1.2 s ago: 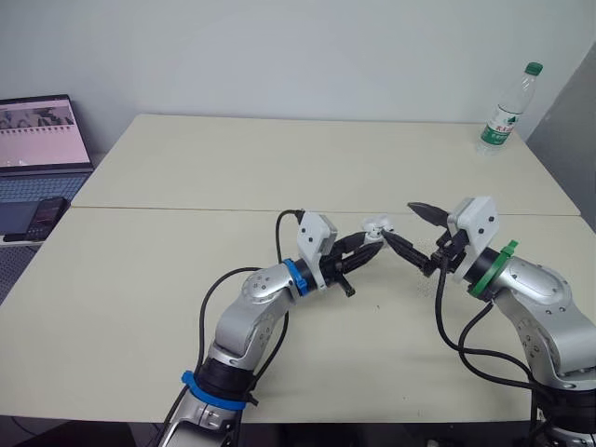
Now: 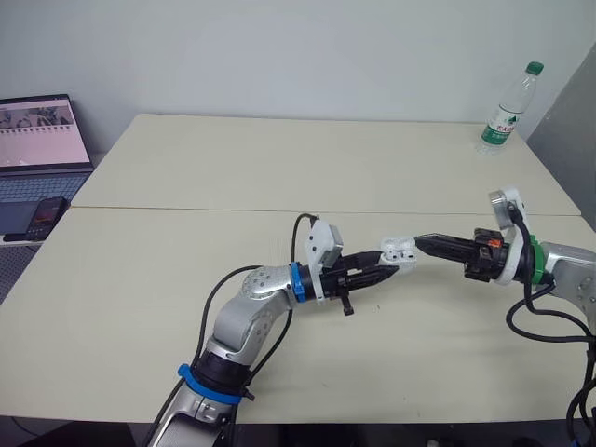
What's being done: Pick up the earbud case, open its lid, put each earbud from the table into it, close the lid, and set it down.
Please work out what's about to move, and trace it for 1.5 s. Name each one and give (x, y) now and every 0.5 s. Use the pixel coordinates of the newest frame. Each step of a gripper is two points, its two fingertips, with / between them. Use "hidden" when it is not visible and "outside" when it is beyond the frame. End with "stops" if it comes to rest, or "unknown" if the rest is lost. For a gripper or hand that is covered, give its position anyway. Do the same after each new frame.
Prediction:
white earbud case: (398, 256) (399, 266) (391, 272) (372, 278)
left gripper: (388, 253)/(399, 268) (389, 259)/(400, 273) (381, 264)/(393, 277) (369, 272)/(377, 278)
right gripper: (413, 238)/(414, 244) (411, 248)/(411, 251) (416, 247)/(416, 251) (417, 266)/(416, 270)

